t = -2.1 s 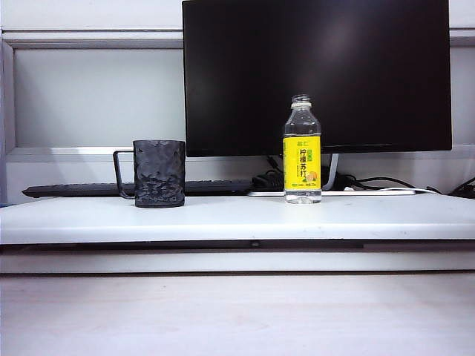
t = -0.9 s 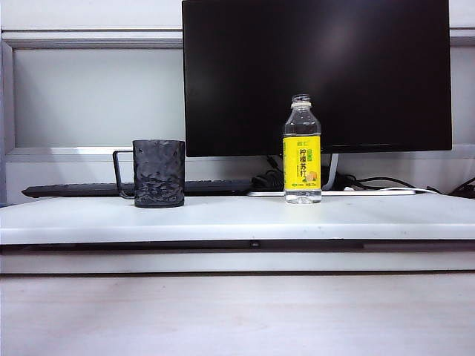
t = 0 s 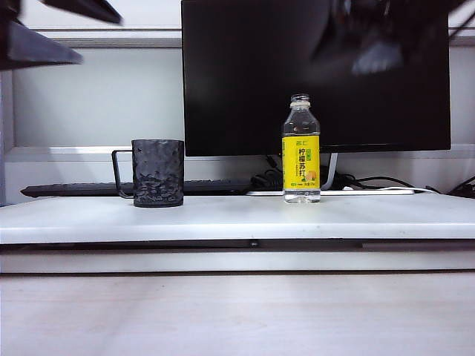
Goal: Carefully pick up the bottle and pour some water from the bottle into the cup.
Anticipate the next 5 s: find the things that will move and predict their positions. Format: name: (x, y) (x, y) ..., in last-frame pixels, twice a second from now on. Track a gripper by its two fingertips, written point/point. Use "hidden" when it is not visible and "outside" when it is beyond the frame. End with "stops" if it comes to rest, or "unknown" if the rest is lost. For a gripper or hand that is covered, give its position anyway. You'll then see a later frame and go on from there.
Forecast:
clear bottle with yellow label: (302, 151) (302, 151) (302, 151) (302, 151) (302, 151) (299, 151) (291, 142) (278, 104) (255, 109) (242, 106) (230, 109)
robot's left gripper: (78, 56)/(117, 18) (99, 61)/(140, 29) (96, 67)/(138, 39) (96, 80)/(138, 52) (95, 85)/(138, 58) (95, 85)/(138, 58) (95, 86)/(138, 59) (95, 86)/(138, 59) (95, 86)/(138, 59) (92, 62)/(135, 38) (94, 62)/(137, 37)
robot's right gripper: (309, 55)/(350, 64) (296, 104)/(335, 110) (292, 106)/(332, 108) (280, 139)/(317, 141) (276, 147)/(313, 149) (284, 155)/(308, 157) (287, 155)/(305, 156) (268, 102)/(285, 101) (264, 114)/(280, 108) (237, 111)/(252, 101) (226, 110)/(238, 97)

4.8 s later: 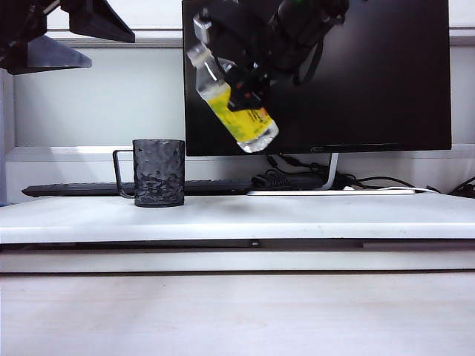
clear bottle with yellow label: (235, 102) (221, 123) (216, 129) (213, 129) (212, 129) (212, 128) (212, 127) (212, 125) (212, 123) stops
robot's left gripper: (92, 62)/(135, 38) (94, 62)/(137, 37) (95, 63)/(137, 38) (100, 76)/(142, 54) (106, 84)/(146, 59) (108, 90)/(147, 65) (108, 90)/(147, 65) (107, 96)/(147, 71) stops
robot's right gripper: (230, 108)/(243, 95) (216, 129)/(226, 114) (216, 137)/(224, 120) (218, 140)/(222, 121) (215, 142)/(216, 121) (220, 140)/(220, 119) (220, 135)/(219, 114) (220, 132)/(219, 111) (220, 132)/(218, 110) (221, 129)/(219, 107) (222, 128)/(220, 106)

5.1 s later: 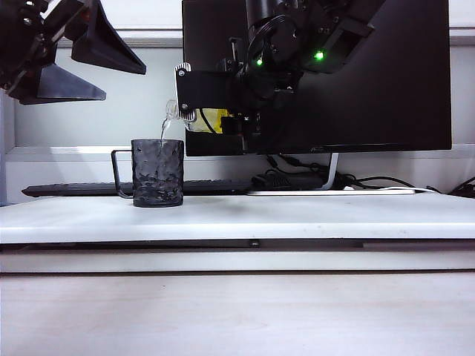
clear bottle with yellow label: (214, 120) (214, 120) (214, 120) (215, 120) (214, 119) (228, 102) (247, 83) (263, 94) (277, 143) (281, 151) (281, 151)
robot's left gripper: (107, 96)/(147, 71) (108, 96)/(147, 71) (108, 96)/(147, 71) (108, 96)/(147, 71) (108, 96)/(147, 71) (108, 96)/(147, 71) (108, 95)/(147, 66) (112, 92)/(150, 59) (114, 92)/(151, 58) (115, 92)/(152, 57) (117, 91)/(153, 55)
robot's right gripper: (222, 127)/(220, 106) (222, 127)/(220, 106) (222, 127)/(220, 106) (223, 127)/(219, 106) (222, 127)/(220, 105) (228, 118)/(236, 99) (242, 102)/(261, 93) (256, 98)/(277, 95) (268, 153)/(291, 150) (271, 160)/(295, 160) (271, 161)/(295, 161)

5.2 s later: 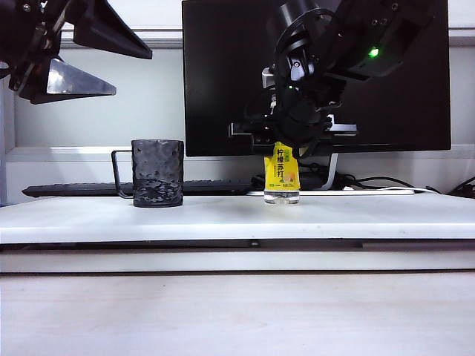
robot's left gripper: (117, 91)/(153, 55) (118, 91)/(153, 55) (118, 91)/(153, 55) (86, 5)/outside outside outside outside outside outside outside outside
robot's right gripper: (271, 161)/(295, 161) (258, 181)/(308, 179) (257, 148)/(307, 145) (276, 40)/(330, 38) outside outside (421, 69)/outside (455, 140)/(455, 140) (464, 182)/(465, 182) outside outside

